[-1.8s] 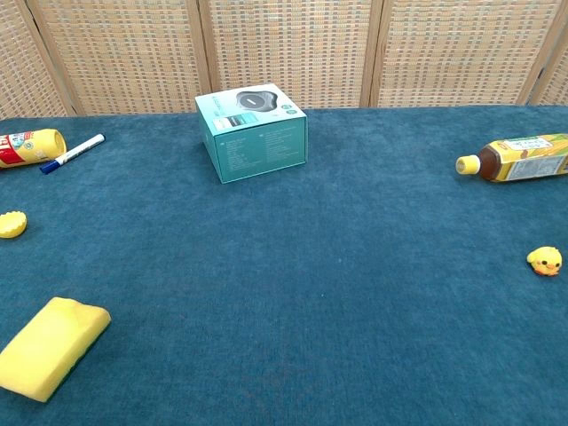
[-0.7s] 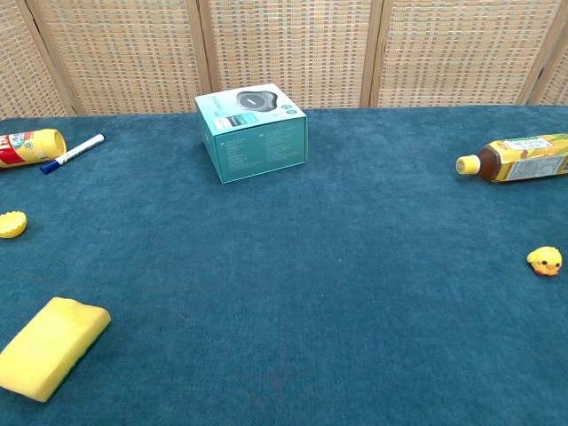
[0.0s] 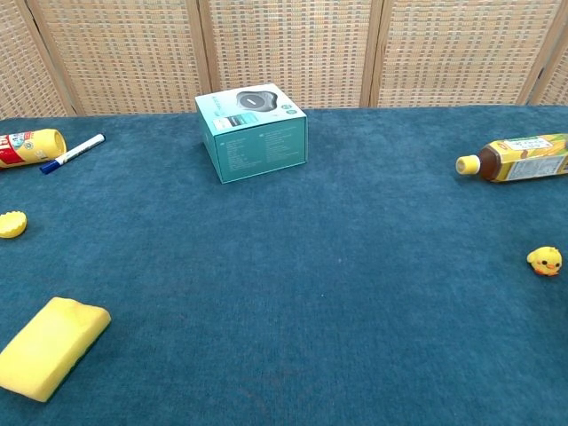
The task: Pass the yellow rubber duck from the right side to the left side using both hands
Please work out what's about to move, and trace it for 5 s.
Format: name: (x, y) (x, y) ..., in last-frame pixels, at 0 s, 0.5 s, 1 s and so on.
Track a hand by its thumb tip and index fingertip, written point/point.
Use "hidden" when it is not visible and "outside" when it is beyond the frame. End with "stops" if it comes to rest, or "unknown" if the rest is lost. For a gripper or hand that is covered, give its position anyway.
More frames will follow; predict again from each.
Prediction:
yellow rubber duck: (545, 261) (545, 261) (545, 261) (545, 261) (545, 261) (545, 261) (546, 263) (541, 256) (498, 228) (373, 232) (288, 237)
right robot hand: outside outside (556, 261)/(534, 214) (553, 271)/(534, 230) (548, 273)/(533, 237) (548, 274)/(536, 241) (546, 279)/(540, 249) (541, 272)/(534, 243) (500, 245)/(491, 216) (376, 249)/(367, 219) (290, 253)/(283, 225)

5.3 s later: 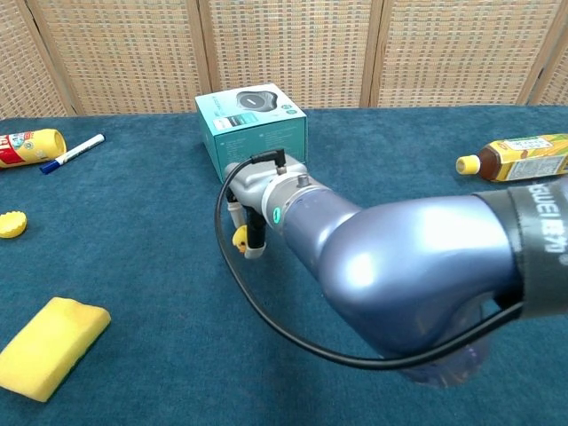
yellow rubber duck: (246, 239) (232, 254) stops
right robot hand: (247, 255)/(241, 227) (233, 268)/(227, 241) (259, 253)/(237, 192) (465, 171)/(439, 92) outside outside outside outside outside outside outside
left robot hand: outside outside outside outside outside (0, 164)/(25, 86) (65, 185)/(102, 118) (154, 218)/(189, 172) (191, 242)/(217, 206) (204, 260)/(226, 228) (213, 266)/(232, 238)

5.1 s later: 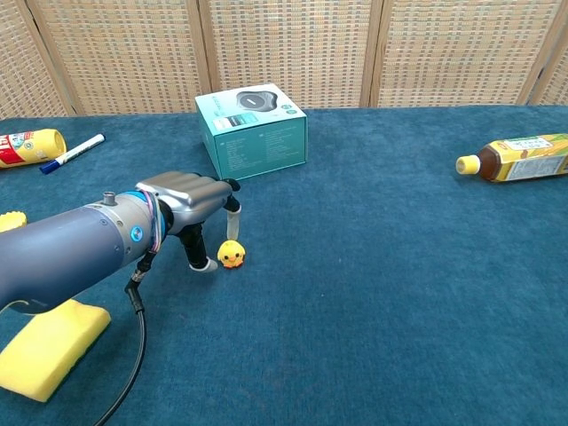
yellow rubber duck: (232, 254) (231, 257) (231, 257) (209, 223) (119, 190) (40, 192) (5, 201) (1, 213) (3, 218) stops
left robot hand: (215, 266)/(233, 240) (222, 267)/(235, 244) (224, 266)/(236, 245) (201, 232)/(214, 211) (111, 199)/(123, 178) (32, 201)/(44, 181) outside (0, 225)/(2, 204) (0, 220)/(9, 177) (0, 213)/(18, 142) outside

